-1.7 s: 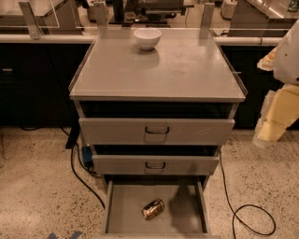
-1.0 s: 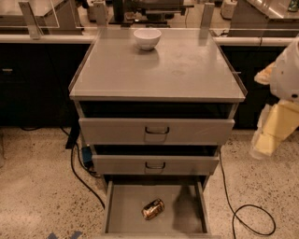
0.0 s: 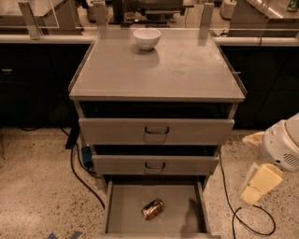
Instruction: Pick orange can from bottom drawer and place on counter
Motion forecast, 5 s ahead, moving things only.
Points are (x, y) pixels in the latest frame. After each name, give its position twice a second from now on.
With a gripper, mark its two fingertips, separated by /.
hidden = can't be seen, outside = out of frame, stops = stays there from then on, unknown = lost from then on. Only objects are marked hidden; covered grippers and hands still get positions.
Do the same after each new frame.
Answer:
robot gripper: (244, 202)/(242, 140) (215, 215)/(224, 148) (181, 220)/(199, 159) (170, 216)/(192, 165) (165, 218)/(187, 171) (162, 225)/(181, 180) (163, 234)/(182, 198) (166, 237)/(185, 215) (166, 237)/(183, 220) (165, 237)/(180, 221) (164, 237)/(178, 223)

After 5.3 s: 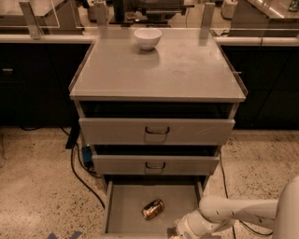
robot gripper: (164, 237)/(175, 222) (157, 237)/(171, 207) (151, 234)/(169, 196) (150, 228)/(167, 191) (150, 221)/(165, 186) (143, 223)/(160, 189) (137, 225)/(155, 192) (133, 229)/(150, 195) (134, 231)/(149, 198) (135, 233)/(151, 200) (136, 233)/(151, 201)

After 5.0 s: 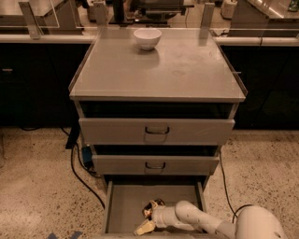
orange can: (153, 209) (156, 207) (156, 206) (156, 206) (156, 206) (156, 206) (156, 207) (150, 209) (146, 209) (146, 209) (147, 202)
robot gripper: (136, 233)/(151, 201) (138, 227)/(154, 197) (139, 220)/(157, 191) (140, 220)/(158, 191) (144, 220)/(163, 193) (148, 220)/(166, 195) (147, 218)/(164, 197) (149, 213)/(157, 202) (151, 211)/(155, 204) (151, 211)/(155, 204) (149, 207)/(153, 200)

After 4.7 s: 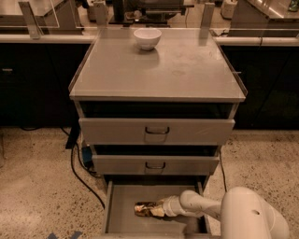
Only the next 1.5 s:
orange can: (146, 209) (147, 199) (147, 195) (146, 195)
robot gripper: (151, 211)/(155, 204) (148, 204)/(153, 197) (145, 200)/(150, 193) (143, 198)/(148, 190)

